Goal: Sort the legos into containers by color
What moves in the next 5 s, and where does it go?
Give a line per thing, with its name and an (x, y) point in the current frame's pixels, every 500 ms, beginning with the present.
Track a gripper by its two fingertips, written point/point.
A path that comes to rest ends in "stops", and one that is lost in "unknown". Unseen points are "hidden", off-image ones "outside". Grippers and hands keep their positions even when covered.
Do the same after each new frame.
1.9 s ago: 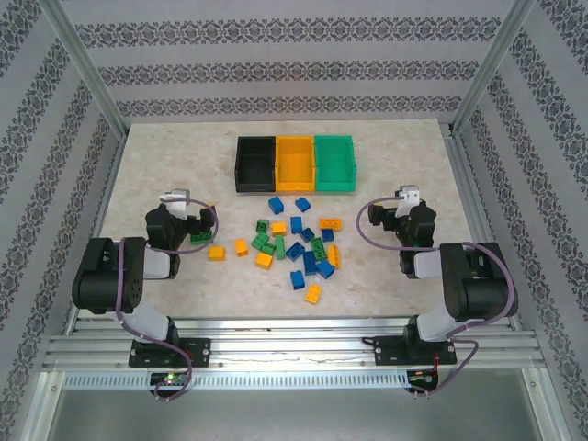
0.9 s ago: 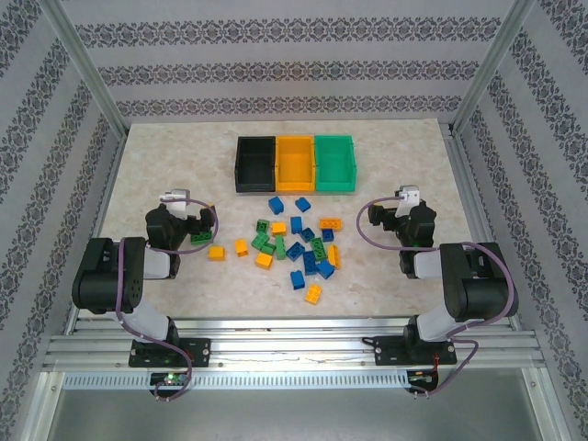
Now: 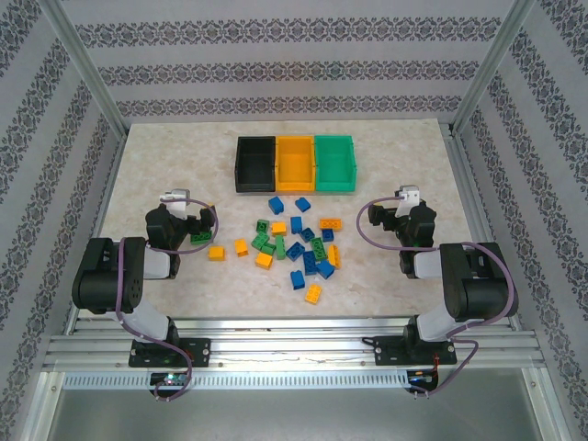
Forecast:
small blue brick: (296, 224) (296, 224) (296, 224) (296, 224) (296, 224) (296, 224) (296, 224) (296, 224) (300, 179) hidden hidden
robot's left gripper: (180, 201)/(209, 204) (174, 208)/(204, 209) (157, 188)/(188, 183) (201, 202)/(226, 195) (266, 212)/(288, 215) (287, 216)/(306, 221) (285, 218)/(304, 223) (293, 221)/(301, 223) (296, 177)/(305, 179) (283, 172)/(303, 177) (285, 203)/(309, 213)
robot's right gripper: (376, 200)/(406, 199) (377, 198)/(408, 196) (388, 191)/(421, 195) (353, 200)/(384, 199) (346, 209)/(377, 208) (357, 206)/(388, 210) (357, 208)/(388, 213) (356, 210)/(386, 214) (355, 210)/(386, 214) (356, 209)/(386, 213) (348, 214)/(377, 217)

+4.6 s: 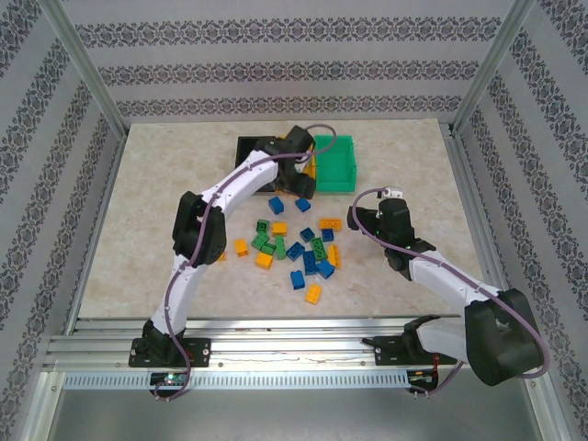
long orange brick: (330, 223) hidden hidden (314, 234) (316, 233) hidden (317, 231) hidden hidden (341, 172) (334, 164)
small blue brick: (307, 234) (307, 234) (307, 234) (301, 236) (297, 238) hidden (297, 238) (294, 237) stops
robot's left gripper: (284, 187)/(305, 194) (284, 204)/(308, 213) (263, 209)/(292, 214) (251, 208)/(280, 211) (243, 209)/(271, 210) (222, 214)/(249, 210) (223, 212)/(250, 208) (223, 211)/(250, 207) (224, 210)/(250, 206) (219, 205)/(246, 201) (200, 216)/(227, 208)
robot's right gripper: (356, 209)/(386, 213) (341, 214)/(367, 216) (321, 219)/(340, 221) (313, 221)/(325, 221) (312, 225)/(325, 224) (299, 235)/(316, 222) (306, 234)/(320, 220) (313, 234)/(318, 229) (316, 213)/(321, 210) (333, 164)/(347, 162) (326, 186)/(343, 182)

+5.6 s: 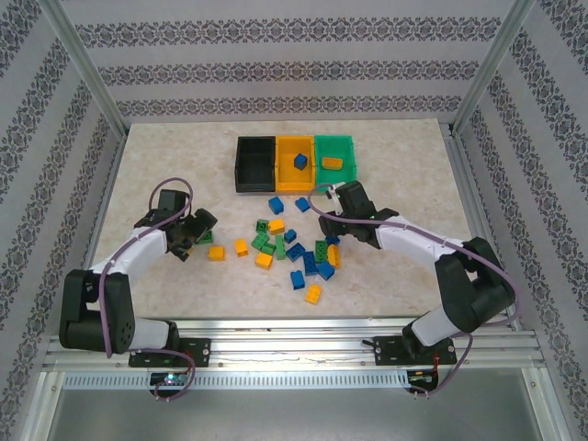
long green brick: (201, 237) (201, 237) (201, 237) (202, 223) (220, 186) (249, 162) (256, 161) stops
robot's left gripper: (192, 247)/(211, 225) (187, 240)/(201, 212) (197, 247)/(206, 224) (200, 235)/(204, 227) (214, 185)/(220, 179) (234, 157)/(252, 149) (218, 176)/(248, 170) (214, 185)/(244, 183) (211, 198)/(241, 196) (210, 209)/(240, 206) (215, 209)/(244, 207)
robot's right gripper: (325, 221)/(343, 215) (325, 215)/(343, 209) (324, 217)/(342, 211) (321, 221)/(338, 215) (321, 221)/(338, 215) (321, 221)/(338, 214) (311, 221)/(328, 214) (298, 207)/(315, 202) (299, 208)/(308, 205) (292, 193)/(300, 190) (282, 179)/(298, 174)

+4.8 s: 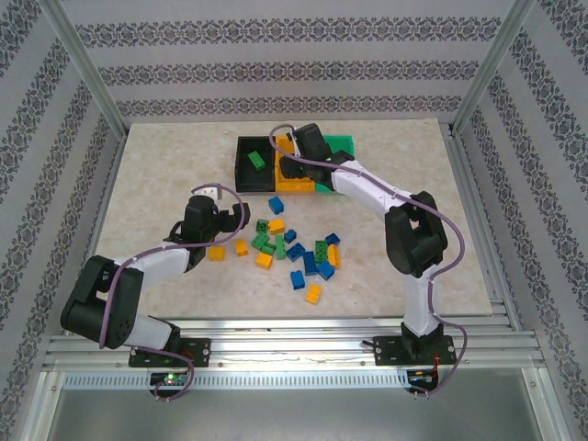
small blue brick: (276, 205) (276, 205) hidden hidden hidden hidden hidden (301, 175) (301, 175) hidden (301, 175)
robot's left gripper: (214, 209)/(243, 206) (218, 212)/(246, 210) (222, 212)/(249, 210) (223, 212)/(250, 210) (223, 212)/(250, 210) (223, 212)/(250, 210) (223, 212)/(250, 210) (224, 214)/(251, 213) stops
robot's right gripper: (286, 165)/(302, 161) (266, 200)/(283, 194) (270, 205)/(279, 201) (270, 204)/(284, 199) (270, 206)/(278, 203) (277, 178)/(287, 175) (280, 196)/(296, 191) (285, 234)/(301, 227) (284, 240)/(295, 235) (290, 215)/(299, 212) (286, 154)/(301, 153)

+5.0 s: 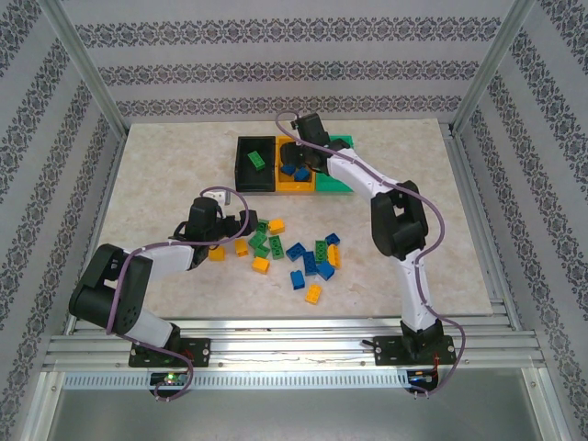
medium blue brick: (295, 252) (295, 252) (295, 252) hidden hidden (290, 161) stops
robot's right gripper: (286, 154)/(301, 153) (285, 202)/(301, 198) (286, 255)/(303, 245) (289, 253)/(301, 246) (290, 180)/(303, 178) (287, 164)/(305, 162) (295, 226)/(312, 220) (299, 266)/(315, 261) (292, 263)/(309, 258) (280, 268)/(298, 260) (276, 270)/(293, 259)

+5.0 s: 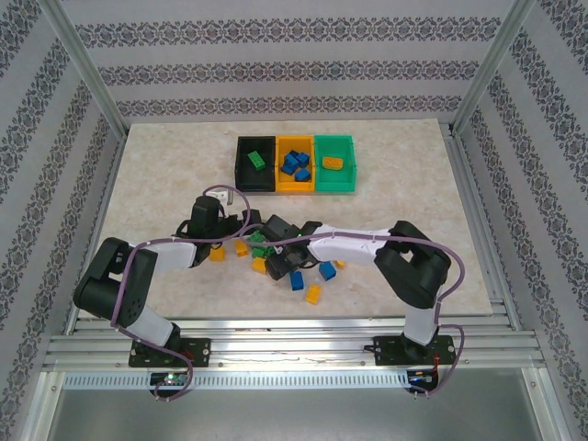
small blue brick: (297, 280) (297, 280) (297, 280) (297, 280) hidden hidden hidden hidden hidden (286, 167) (286, 167)
robot's right gripper: (275, 270)/(292, 259) (283, 264)/(290, 260) (284, 184)/(292, 183) (280, 161)/(296, 160) (278, 231)/(294, 224) (286, 282)/(303, 275) (291, 280)/(300, 277) (278, 222)/(288, 220) (286, 156)/(296, 157) (279, 169)/(296, 168) (307, 231)/(324, 227)

